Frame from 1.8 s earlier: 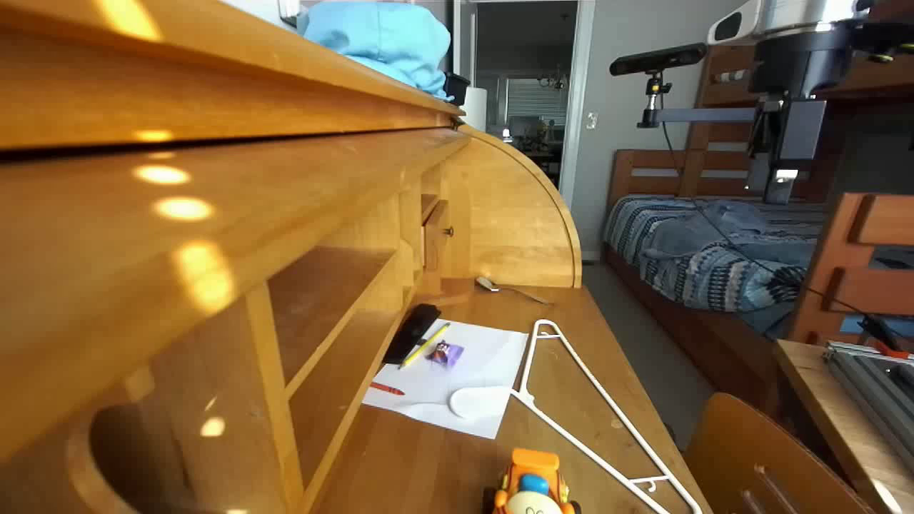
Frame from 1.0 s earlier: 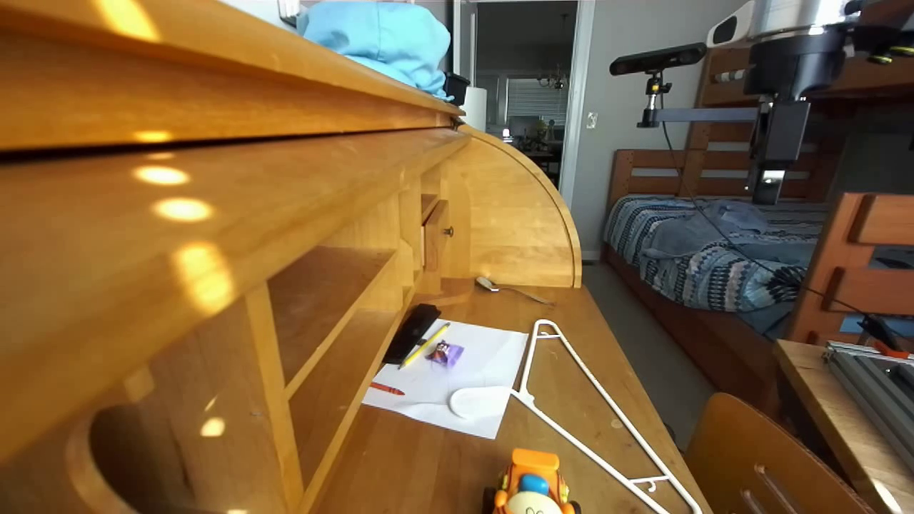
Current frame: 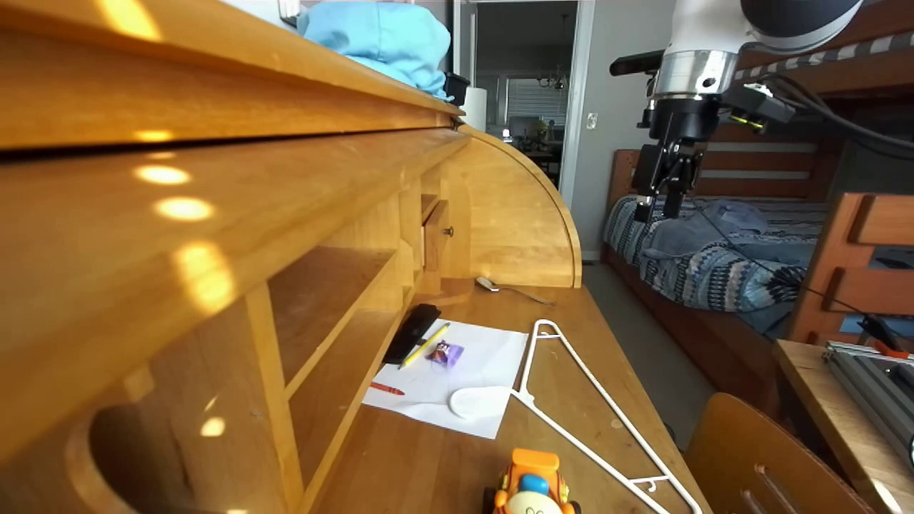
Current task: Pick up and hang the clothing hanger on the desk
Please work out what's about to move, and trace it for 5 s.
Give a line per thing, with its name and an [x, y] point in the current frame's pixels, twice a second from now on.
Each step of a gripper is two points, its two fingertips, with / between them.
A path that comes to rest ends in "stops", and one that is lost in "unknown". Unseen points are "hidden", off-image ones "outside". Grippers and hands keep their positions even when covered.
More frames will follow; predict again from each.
gripper: [669, 217]/[642, 222] [662, 220]/[632, 224] [622, 246]/[589, 252] [589, 278]/[555, 287] [575, 299]/[536, 304] [577, 302]/[538, 308] [580, 315]/[539, 321] [564, 323]/[523, 329] [556, 332]/[515, 338] [545, 339]/[518, 342] [528, 338]/[524, 338]

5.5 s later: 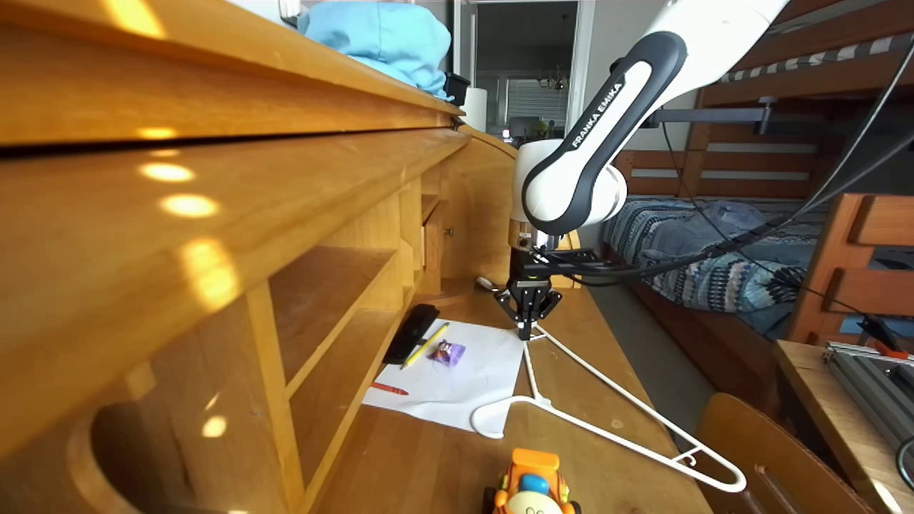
white plastic clothes hanger: [597, 410] [593, 416] [590, 422] [590, 426] [603, 423] [616, 419] [615, 413] [592, 403] [569, 392] [556, 385] [548, 378]
gripper: [526, 338]/[525, 338] [542, 343]/[519, 346] [559, 342]/[515, 349] [561, 343]/[517, 348] [549, 350]/[527, 353] [539, 352]/[535, 352] [537, 347]/[532, 348] [517, 324]/[513, 323] [513, 311]/[509, 310] [517, 311]/[513, 310] [513, 301]/[509, 299]

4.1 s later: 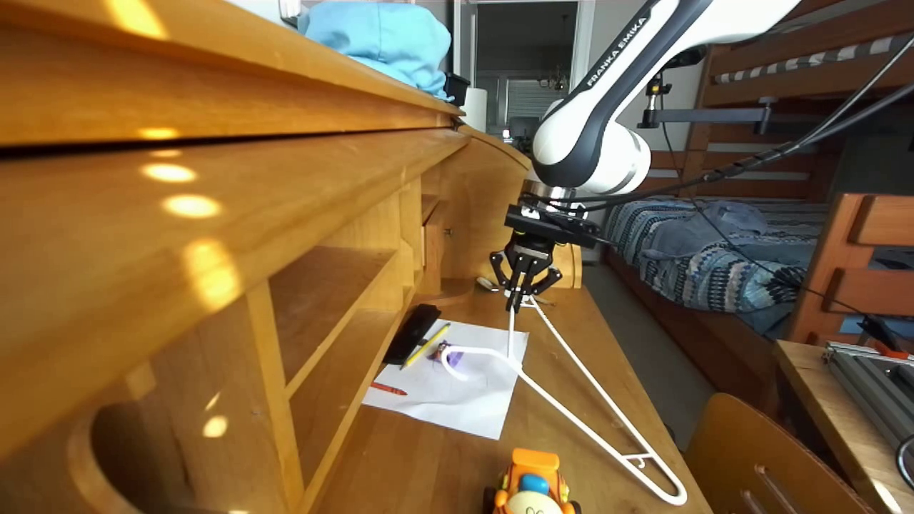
white plastic clothes hanger: [563, 390] [554, 383] [545, 376] [549, 374] [550, 367] [549, 355] [545, 342] [548, 333] [548, 321] [546, 308] [547, 297]
gripper: [515, 311]/[511, 310] [517, 311]/[513, 310] [511, 297]/[507, 296] [514, 297]/[510, 295] [521, 283]/[517, 281] [525, 271]/[521, 269] [536, 262]/[532, 260] [545, 254]/[542, 252] [555, 246]/[551, 243] [559, 236]/[556, 233] [567, 230]/[564, 227]

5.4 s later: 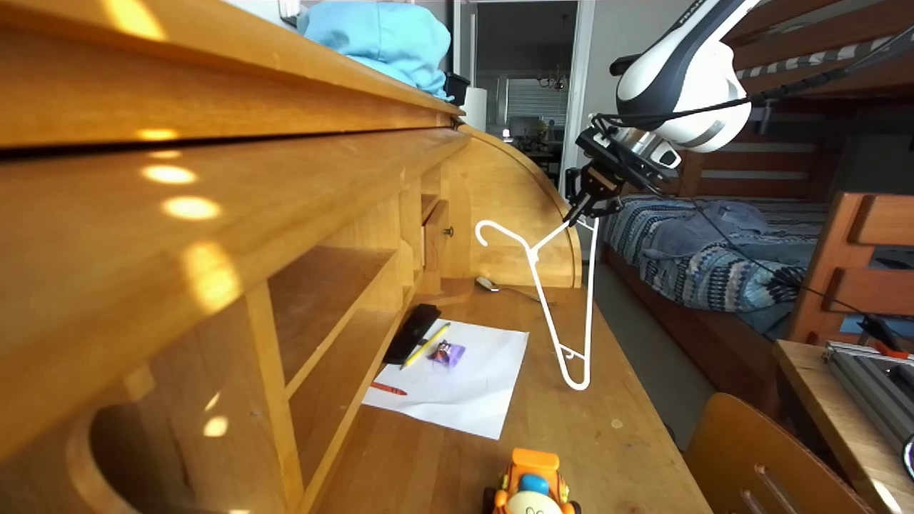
white plastic clothes hanger: [548, 288] [544, 278] [536, 274] [528, 277] [521, 279] [514, 282] [512, 285] [489, 297] [478, 303] stops
gripper: [570, 225]/[567, 222] [566, 216]/[563, 214] [560, 216]/[557, 213] [553, 216]/[550, 213] [543, 218]/[540, 216] [538, 224]/[535, 222] [535, 228]/[532, 226] [539, 231]/[528, 223] [545, 233]/[519, 213] [550, 248]/[516, 226] [563, 250]/[523, 230]

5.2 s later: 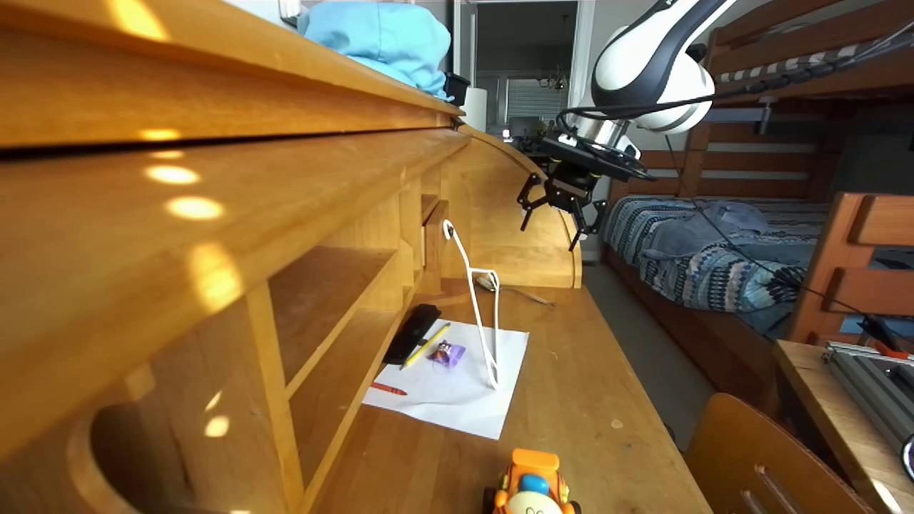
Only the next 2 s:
gripper: [569, 249]/[526, 231] [581, 244]/[534, 230] [596, 243]/[554, 235] [599, 240]/[560, 239] [598, 239]/[562, 239]

